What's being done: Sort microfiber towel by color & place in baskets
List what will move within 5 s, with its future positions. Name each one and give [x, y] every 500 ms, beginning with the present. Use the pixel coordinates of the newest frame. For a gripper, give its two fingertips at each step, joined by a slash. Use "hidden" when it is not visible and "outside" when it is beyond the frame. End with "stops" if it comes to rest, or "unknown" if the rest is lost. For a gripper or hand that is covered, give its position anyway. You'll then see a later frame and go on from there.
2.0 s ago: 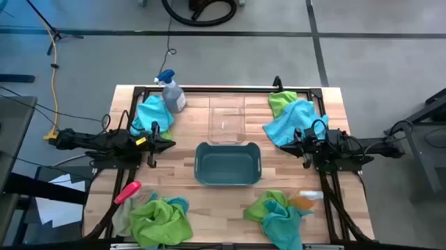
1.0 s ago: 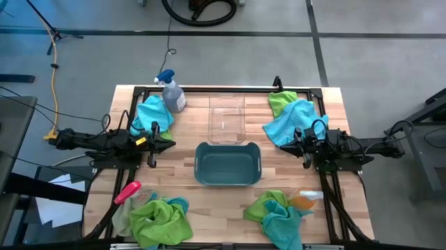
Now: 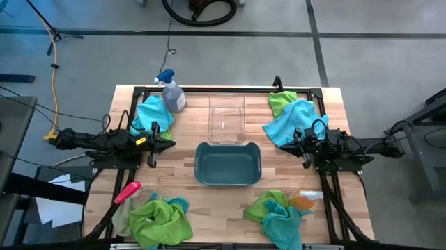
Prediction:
blue microfiber towel: [295, 125] [295, 125] [295, 125] [295, 125] [295, 125] [296, 125] [296, 127] [297, 128] [275, 100] [247, 76] [226, 91]
robot's right gripper: [280, 148]/[280, 148] [280, 148]/[280, 148] [289, 132]/[289, 132] [290, 108]/[290, 108] [280, 110]/[292, 107] [281, 117]/[294, 120] [285, 119]/[290, 121] [286, 113]/[286, 113] [279, 75]/[279, 75] [249, 49]/[249, 49] [229, 60]/[229, 60]

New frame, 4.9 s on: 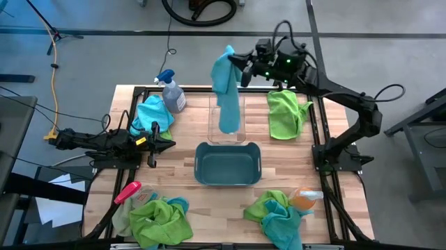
blue microfiber towel: [226, 89] [224, 100] [226, 118] [229, 124] [227, 125] stops
robot's right gripper: [229, 58]/[229, 58] [226, 88]/[226, 88] [242, 109]/[242, 109] [228, 106]/[228, 106] [221, 116]/[221, 116] [225, 124]/[225, 124] [226, 125]/[227, 121] [226, 127]/[230, 116] [224, 112]/[228, 100] [250, 121]/[258, 111] [255, 117]/[262, 110]

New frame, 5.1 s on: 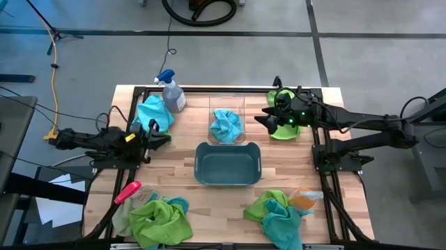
blue microfiber towel: [152, 117] [152, 117] [152, 117] [152, 117] [152, 117] [153, 117] [152, 117] [151, 114] [152, 97] [211, 105] [228, 112]
robot's left gripper: [171, 137]/[171, 137] [168, 113]/[170, 120] [150, 119]/[159, 125] [144, 125]/[154, 128] [142, 124]/[153, 125] [141, 129]/[152, 129] [147, 129]/[148, 129] [146, 103]/[146, 103] [143, 85]/[143, 85] [213, 97]/[213, 97] [229, 103]/[229, 103]
robot's right gripper: [254, 117]/[261, 111] [255, 115]/[262, 107] [256, 117]/[263, 107] [259, 121]/[266, 111] [259, 121]/[266, 111] [259, 121]/[267, 110] [259, 120]/[267, 110] [259, 119]/[266, 109] [257, 116]/[264, 106] [268, 107]/[273, 98] [273, 103]/[278, 94]

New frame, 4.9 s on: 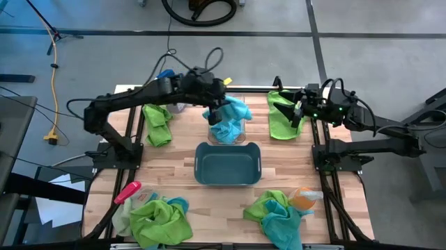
blue microfiber towel: [229, 111] [222, 117] [225, 121] stops
robot's left gripper: [230, 102]/[230, 102] [225, 108]/[225, 108] [235, 120]/[235, 120] [232, 124]/[232, 124] [227, 129]/[227, 129] [228, 125]/[228, 132] [228, 119]/[229, 129] [236, 114]/[237, 124] [246, 126]/[249, 133] [255, 126]/[257, 132] [245, 112]/[247, 116]

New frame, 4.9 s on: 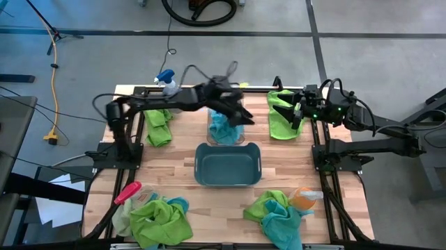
robot's left gripper: [252, 116]/[253, 122] [243, 100]/[242, 102] [246, 96]/[244, 99] [246, 96]/[244, 99] [246, 96]/[244, 99] [242, 93]/[239, 97] [237, 82]/[232, 85] [222, 71]/[214, 77] stops
robot's right gripper: [273, 106]/[277, 96] [263, 108]/[268, 99] [237, 112]/[244, 103] [226, 112]/[233, 102] [229, 109]/[229, 108] [236, 108]/[236, 108] [234, 109]/[234, 109] [222, 117]/[222, 117] [227, 125]/[227, 125] [227, 129]/[229, 127] [223, 125]/[226, 115]

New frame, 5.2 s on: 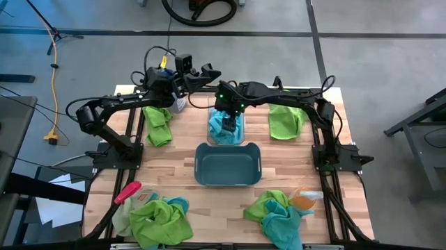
green microfiber towel: [158, 126] [158, 126] [158, 126] [158, 126] [158, 126] [158, 126] [158, 126] [159, 128] [177, 128] [207, 128] [237, 128]
robot's left gripper: [221, 74]/[211, 79] [220, 77]/[210, 83] [230, 103]/[229, 111] [200, 121]/[205, 130] [159, 122]/[168, 128] [153, 122]/[163, 123] [151, 126]/[161, 125] [155, 131]/[162, 131] [165, 137]/[165, 137] [182, 123]/[182, 123] [224, 135]/[224, 136]
robot's right gripper: [224, 124]/[226, 113] [249, 124]/[252, 114] [270, 120]/[276, 113] [270, 112]/[274, 104] [265, 115]/[269, 107] [263, 115]/[268, 108] [263, 115]/[268, 108] [263, 115]/[268, 108] [263, 115]/[268, 109] [262, 112]/[266, 105] [267, 104]/[270, 94]

